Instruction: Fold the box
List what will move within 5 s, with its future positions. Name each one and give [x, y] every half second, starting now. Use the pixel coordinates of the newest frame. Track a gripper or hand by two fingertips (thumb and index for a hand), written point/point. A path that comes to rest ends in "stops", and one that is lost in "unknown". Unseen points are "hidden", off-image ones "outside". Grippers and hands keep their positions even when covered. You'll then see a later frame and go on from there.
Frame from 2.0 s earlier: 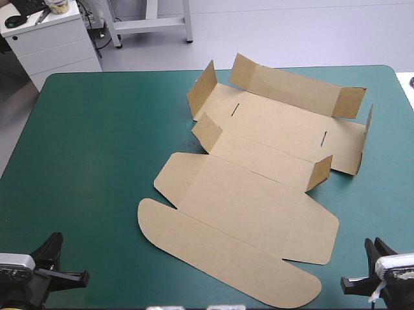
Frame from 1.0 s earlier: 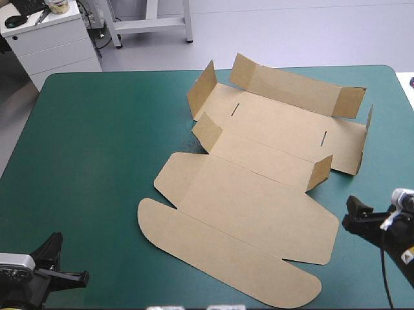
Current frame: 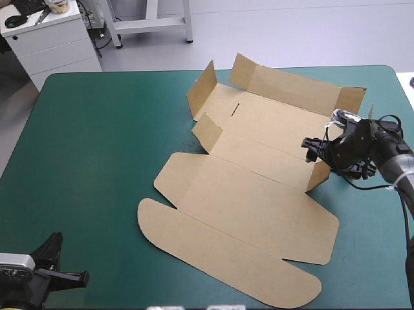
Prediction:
brown cardboard box: [257, 181] [254, 184] [251, 187] [248, 191] [236, 197] [223, 200] stops
left gripper: [55, 233]/[60, 233] [55, 233]/[60, 233] [55, 233]/[60, 233] [55, 233]/[60, 233] [55, 233]/[60, 233] [55, 233]/[60, 233] [55, 233]/[60, 233] [53, 233]/[59, 233] [41, 232]/[69, 233] [36, 230]/[75, 232] [39, 214]/[80, 216]
right gripper: [310, 159]/[345, 169] [306, 160]/[330, 167] [302, 161]/[316, 164] [297, 163]/[301, 162] [261, 153]/[262, 151] [225, 146]/[225, 142] [221, 145]/[220, 126] [242, 129]/[248, 111] [263, 134]/[280, 116] [294, 172]/[318, 150] [315, 200]/[344, 180]

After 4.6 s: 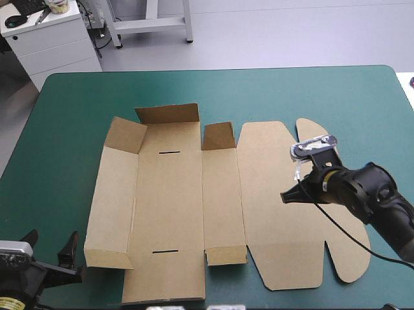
brown cardboard box: [223, 198] [223, 198] [223, 198] [223, 198] [223, 198] [223, 198] [221, 199] [208, 200] [210, 204] [219, 210] [221, 214]
left gripper: [35, 230]/[76, 232] [49, 212]/[83, 212] [86, 205]/[95, 200] [94, 209]/[103, 208] [102, 213]/[111, 217] [107, 214]/[114, 218] [110, 202]/[115, 205] [125, 140]/[127, 142] [163, 117]/[164, 119] [182, 137]/[181, 135] [183, 145]/[184, 142]
right gripper: [303, 184]/[329, 161] [317, 202]/[347, 182] [326, 210]/[358, 191] [335, 220]/[369, 205] [344, 231]/[380, 218] [348, 237]/[384, 225] [349, 239]/[385, 227] [349, 240]/[385, 227] [349, 240]/[385, 227] [349, 240]/[385, 227] [347, 241]/[378, 231]

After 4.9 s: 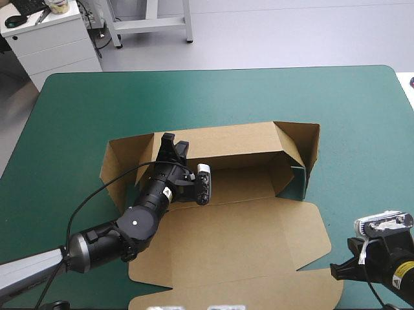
right gripper: [349, 240]/[385, 227] [339, 242]/[353, 240] [321, 220]/[325, 219] [315, 147]/[318, 145] [309, 90]/[312, 87] [305, 101]/[308, 98] [300, 121]/[303, 118] [299, 139]/[300, 136] [284, 176]/[285, 172] [262, 191]/[262, 187] [254, 174]/[255, 170]

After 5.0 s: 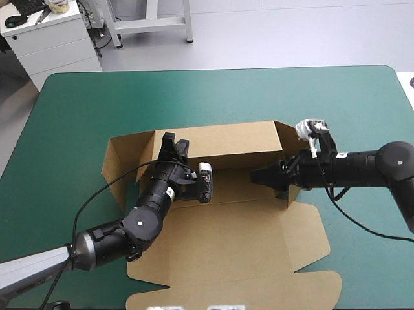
brown cardboard box: [220, 216] [220, 216] [220, 216] [220, 216] [219, 216] [219, 216] [218, 216] [215, 217] [212, 218] [210, 217] [217, 213]
right gripper: [251, 179]/[252, 174] [291, 122]/[293, 119] [301, 118]/[303, 115] [300, 132]/[302, 129] [289, 150]/[290, 147] [275, 163]/[276, 160] [261, 176]/[262, 172] [261, 175]/[266, 171] [264, 171]/[275, 165] [267, 167]/[274, 164] [269, 160]/[275, 157]

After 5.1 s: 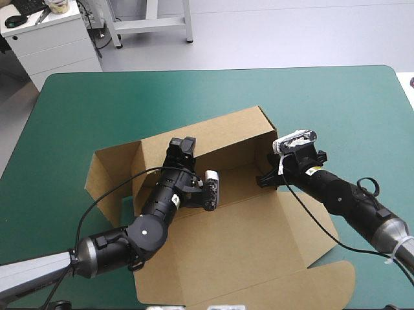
brown cardboard box: [219, 212] [219, 202] [219, 199] [217, 203] [217, 204] [214, 205] [223, 206] [234, 209] [235, 212] [233, 205] [232, 205]
left gripper: [188, 154]/[191, 138] [194, 165]/[198, 149] [178, 154]/[182, 142] [142, 122]/[146, 118] [78, 119]/[80, 116] [66, 146]/[67, 144] [65, 151]/[68, 150] [65, 152]/[68, 150] [65, 152]/[68, 150] stops
right gripper: [269, 158]/[275, 155] [271, 146]/[277, 143] [272, 142]/[278, 140] [270, 146]/[276, 144] [269, 147]/[275, 145] [267, 148]/[273, 145] [278, 149]/[283, 148] [289, 152]/[294, 151] [284, 157]/[289, 156] [274, 144]/[283, 143] [258, 140]/[291, 140]

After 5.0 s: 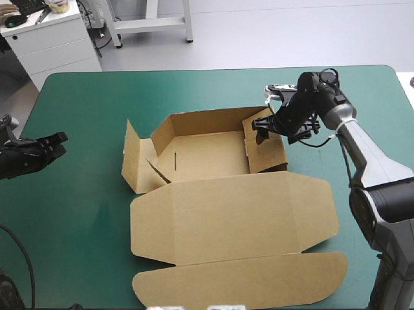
brown cardboard box: [232, 205] [232, 205] [232, 205] [232, 205] [232, 205] [231, 205] [230, 197] [231, 181] [228, 176] [224, 170] [235, 164]
left gripper: [62, 151]/[65, 149] [61, 152]/[64, 150] [61, 151]/[64, 149] [61, 151]/[63, 149] [60, 151]/[63, 150] [59, 152]/[62, 151] [60, 152]/[62, 150] [62, 151]/[64, 149] [76, 145]/[78, 143] [123, 143]/[124, 140] [140, 130]/[140, 127]
right gripper: [258, 141]/[290, 142] [264, 125]/[300, 125] [269, 137]/[305, 134] [265, 141]/[300, 139] [258, 145]/[292, 143] [265, 149]/[284, 147] [278, 137]/[284, 135] [290, 115]/[296, 114] [292, 108]/[298, 106] [284, 105]/[289, 103] [289, 102]/[294, 101]
human hand: [8, 6]/[17, 6] outside outside outside outside [5, 3]/[14, 1] [7, 6]/[16, 5] [10, 12]/[21, 13] [12, 15]/[23, 16] stops

